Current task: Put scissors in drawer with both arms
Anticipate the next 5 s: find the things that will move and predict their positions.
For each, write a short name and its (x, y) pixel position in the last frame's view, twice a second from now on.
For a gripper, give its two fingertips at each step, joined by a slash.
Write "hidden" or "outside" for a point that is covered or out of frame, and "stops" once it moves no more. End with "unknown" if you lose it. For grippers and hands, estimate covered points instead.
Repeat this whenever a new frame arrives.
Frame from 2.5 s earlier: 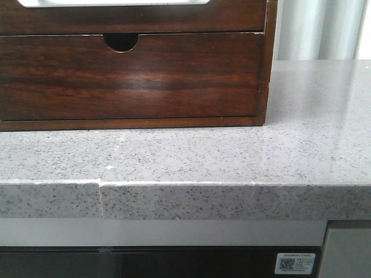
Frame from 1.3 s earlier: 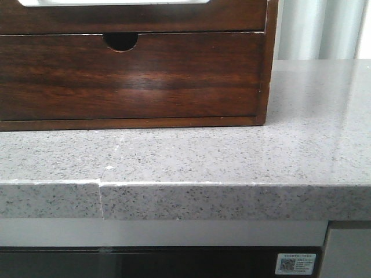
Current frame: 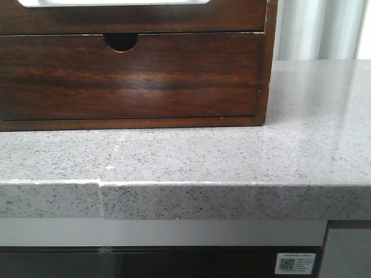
dark wooden drawer with white handle: (131, 17) (131, 17) (131, 17) (131, 17) (131, 17) (131, 17) (131, 17) (131, 17) (136, 17) (151, 28) (154, 30)
left gripper: outside outside outside outside outside (42, 23)/(36, 16) (49, 15)/(43, 8) (55, 7)/(49, 1) (34, 4)/(29, 0) outside outside

